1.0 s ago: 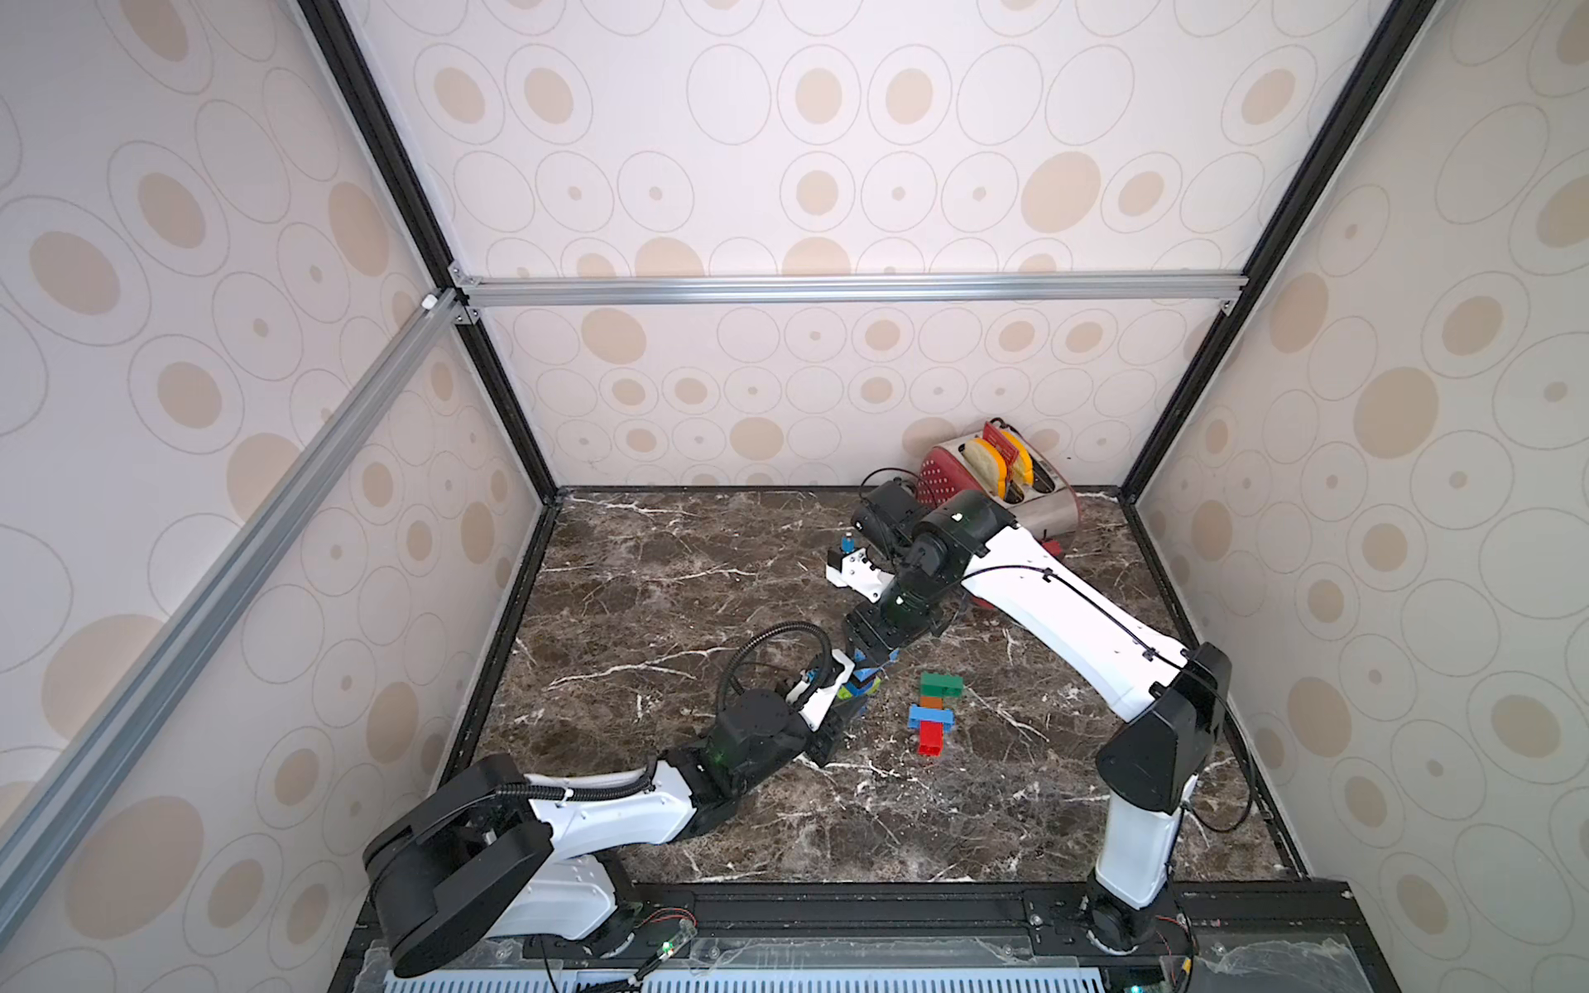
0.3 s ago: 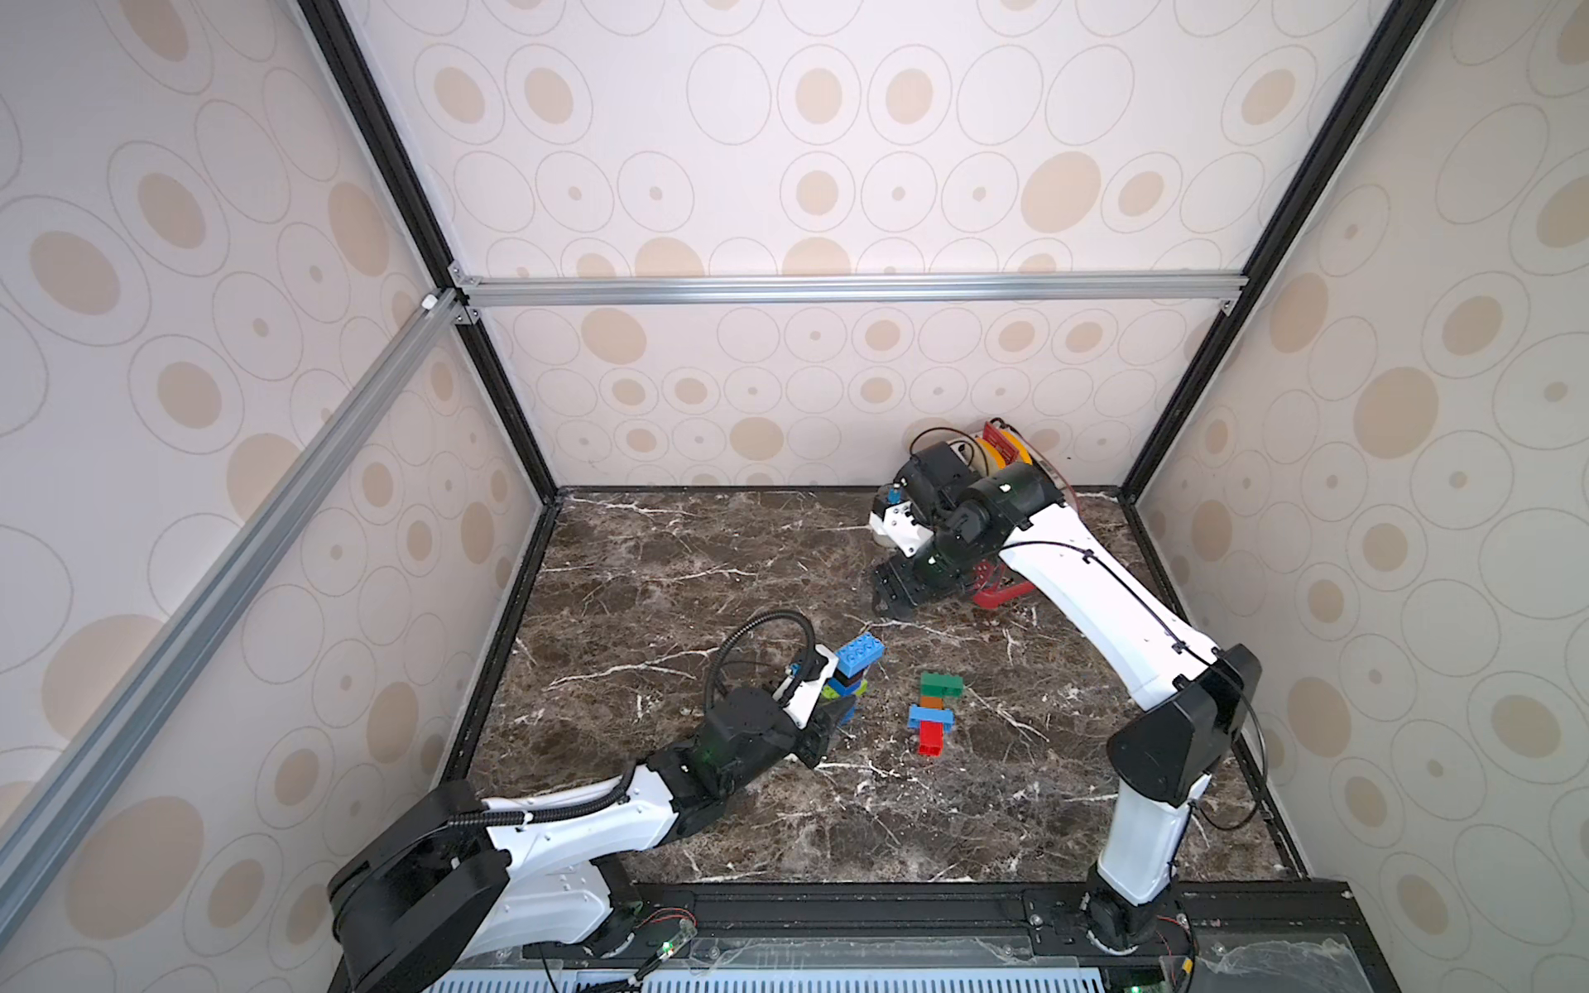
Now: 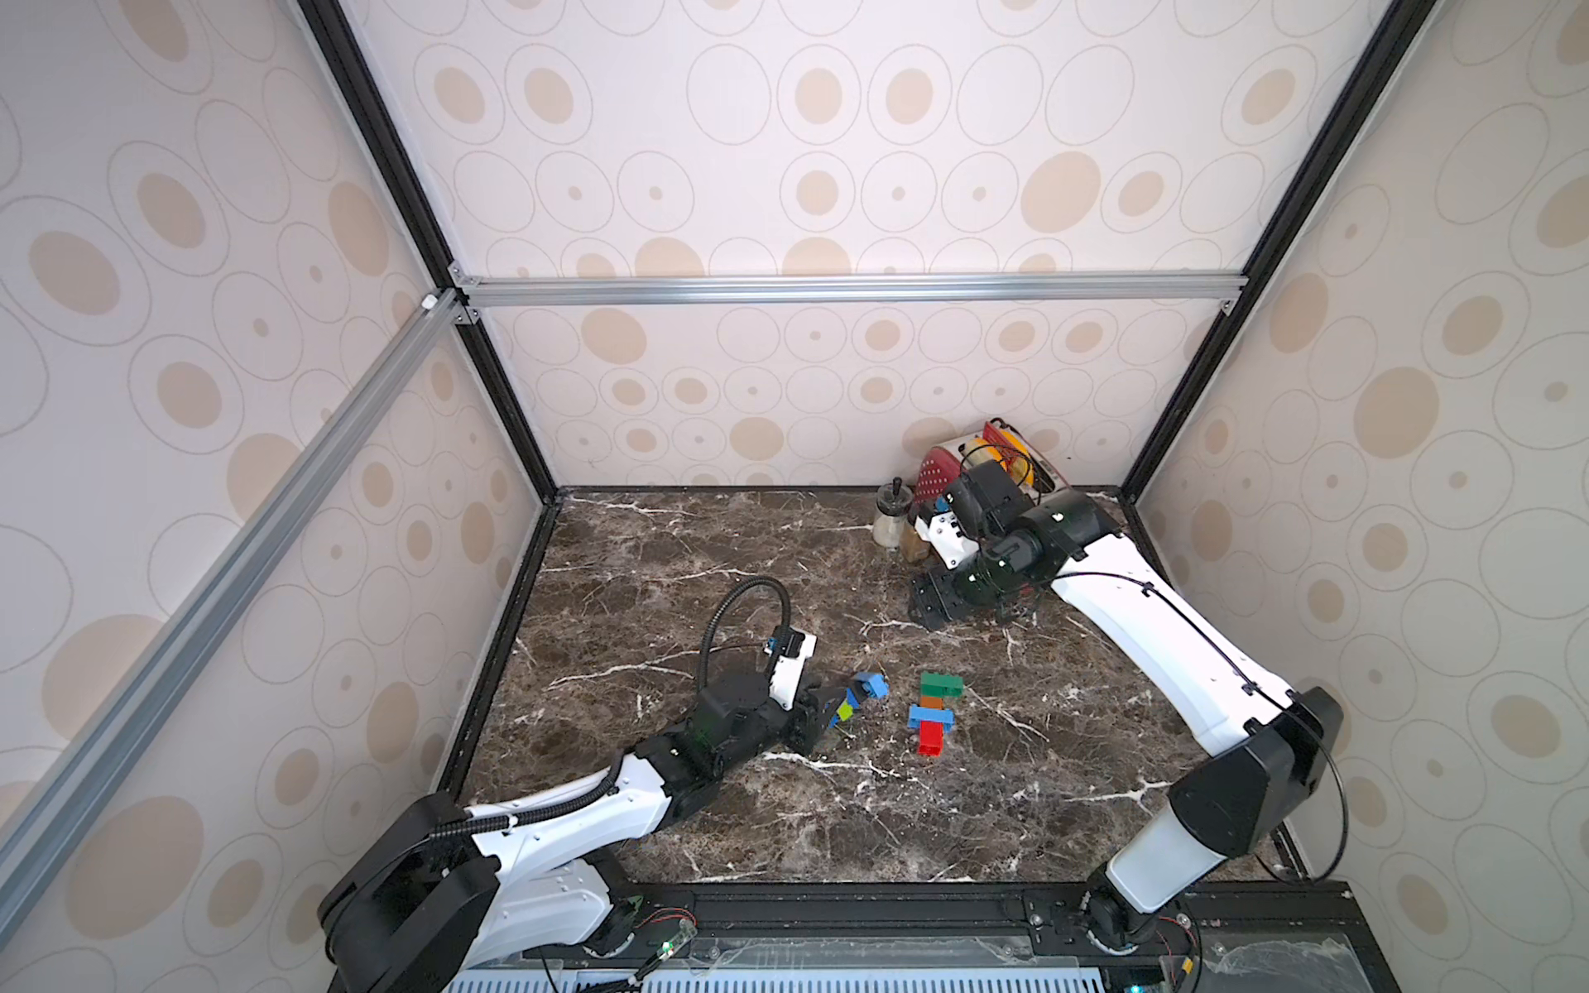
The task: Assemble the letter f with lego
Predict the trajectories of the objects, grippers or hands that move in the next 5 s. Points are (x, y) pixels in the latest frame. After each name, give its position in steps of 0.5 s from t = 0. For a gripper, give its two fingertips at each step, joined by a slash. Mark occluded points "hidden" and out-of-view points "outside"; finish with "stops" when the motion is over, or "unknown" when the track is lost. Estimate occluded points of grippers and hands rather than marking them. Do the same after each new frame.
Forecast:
blue, lime and black lego assembly: (854, 700) (857, 705) (857, 705) (857, 705) (856, 705) (852, 702) (839, 701) (829, 700) stops
robot's left gripper: (821, 682)/(844, 694) (790, 690)/(826, 697) (795, 717)/(835, 717) (805, 723)/(843, 720) (812, 727)/(849, 724) (816, 729)/(851, 726) (817, 734)/(852, 731) (814, 747)/(851, 745) (782, 743)/(832, 741) (706, 706)/(771, 701) (542, 668)/(606, 638)
robot's right gripper: (912, 616)/(962, 601) (910, 642)/(958, 629) (865, 671)/(905, 667) (853, 678)/(891, 678) (843, 683)/(880, 685) (839, 681)/(875, 683) (826, 669)/(861, 671) (794, 668)/(827, 668) (808, 663)/(844, 663) (903, 583)/(959, 579) (1032, 605)/(1098, 608)

